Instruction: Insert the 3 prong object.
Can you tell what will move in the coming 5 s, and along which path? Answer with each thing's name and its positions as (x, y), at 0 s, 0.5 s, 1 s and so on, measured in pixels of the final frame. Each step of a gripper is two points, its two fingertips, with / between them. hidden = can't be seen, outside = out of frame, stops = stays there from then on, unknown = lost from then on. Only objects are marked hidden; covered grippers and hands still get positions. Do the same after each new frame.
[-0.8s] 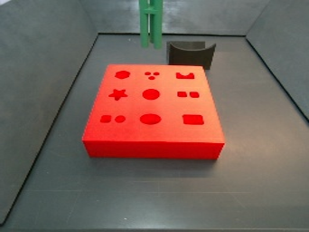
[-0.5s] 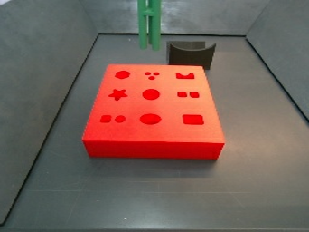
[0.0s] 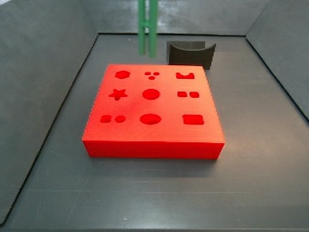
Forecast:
green three-prong peg: (148, 24) (162, 30) (158, 29) (150, 26) (149, 26) (150, 26) (155, 29) (158, 33) (156, 34) (153, 37) (151, 42)
gripper: outside outside outside outside outside outside outside (165, 12)/(153, 7) (164, 14)/(150, 9) (160, 21)/(146, 14) (159, 23)/(146, 16)

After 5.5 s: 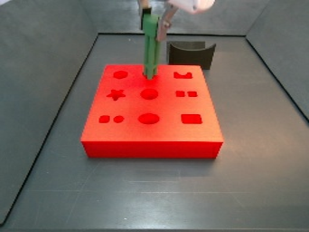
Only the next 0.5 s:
green three-prong peg: (152, 50) (153, 57)
gripper: (158, 39)/(146, 32) (159, 49)/(148, 41)

